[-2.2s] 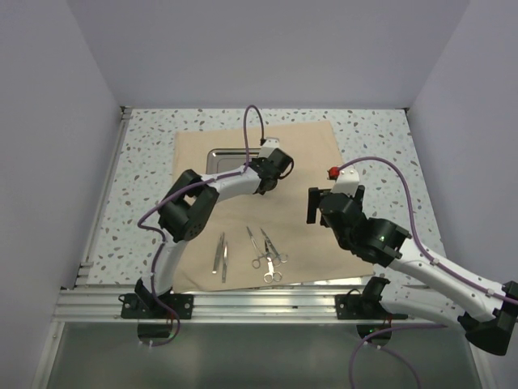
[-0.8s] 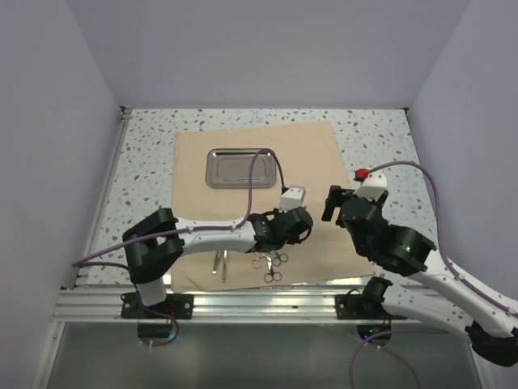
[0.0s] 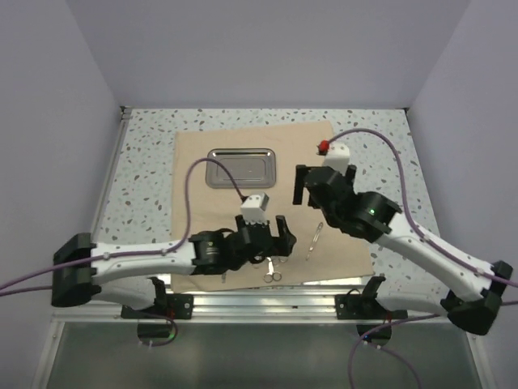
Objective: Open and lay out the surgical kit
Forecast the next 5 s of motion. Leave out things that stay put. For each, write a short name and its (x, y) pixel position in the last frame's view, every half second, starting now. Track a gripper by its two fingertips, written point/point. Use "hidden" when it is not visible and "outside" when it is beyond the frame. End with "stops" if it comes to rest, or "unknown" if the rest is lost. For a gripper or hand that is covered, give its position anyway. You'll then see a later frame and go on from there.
robot's left gripper: (268, 236)/(295, 239) (192, 232)/(221, 227) (179, 236)/(209, 230) stops
robot's right gripper: (298, 186)/(330, 185) (251, 166)/(267, 164) (254, 175)/(264, 174) (258, 179)/(269, 177) (261, 178)/(268, 178) (264, 177)/(264, 177) (265, 175)/(265, 175) (267, 160)/(267, 160) (263, 177)/(272, 176) (263, 178)/(269, 177) (266, 176)/(266, 176)

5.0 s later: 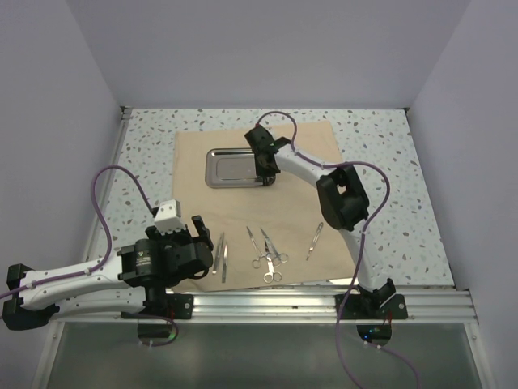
steel tray: (240, 168) (240, 168) (240, 168) (240, 168) (240, 168) (240, 168) (240, 168) (240, 168) (239, 168) (236, 169) (231, 176)
steel scalpel handle: hidden (267, 169) hidden hidden (320, 246) stops
thin steel instrument: (242, 179) (242, 179) (242, 179) (242, 179) (242, 179) (242, 179) (242, 179) (242, 179) (241, 179) (238, 181) (230, 187)
robot's right gripper: (266, 176)/(266, 176) (268, 173)/(268, 173) (286, 172)/(286, 172) (308, 199)/(308, 199) (319, 243)/(319, 243) (303, 247)/(328, 250) (262, 187)/(282, 187) (260, 172)/(274, 172) (258, 168)/(264, 168) (261, 167)/(262, 167) (247, 193)/(247, 193)

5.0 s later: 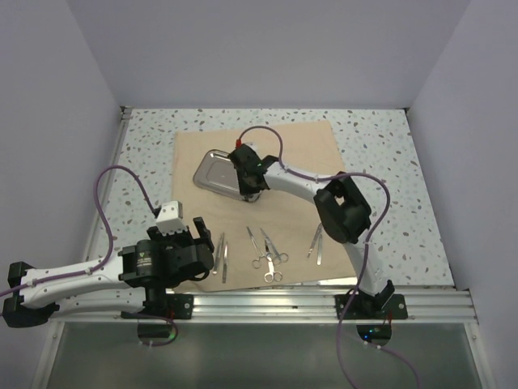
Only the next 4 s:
thin steel instrument: (230, 187) (230, 187) (230, 187) (229, 187) (228, 187) hidden (313, 239) stops
robot's right gripper: (248, 191)/(248, 191) (255, 191)/(260, 190) (246, 190)/(253, 189) (246, 194)/(250, 193) (245, 194)/(245, 194) (254, 185)/(254, 185) (302, 211)/(302, 211) (307, 248)/(321, 249) (305, 225)/(332, 223)

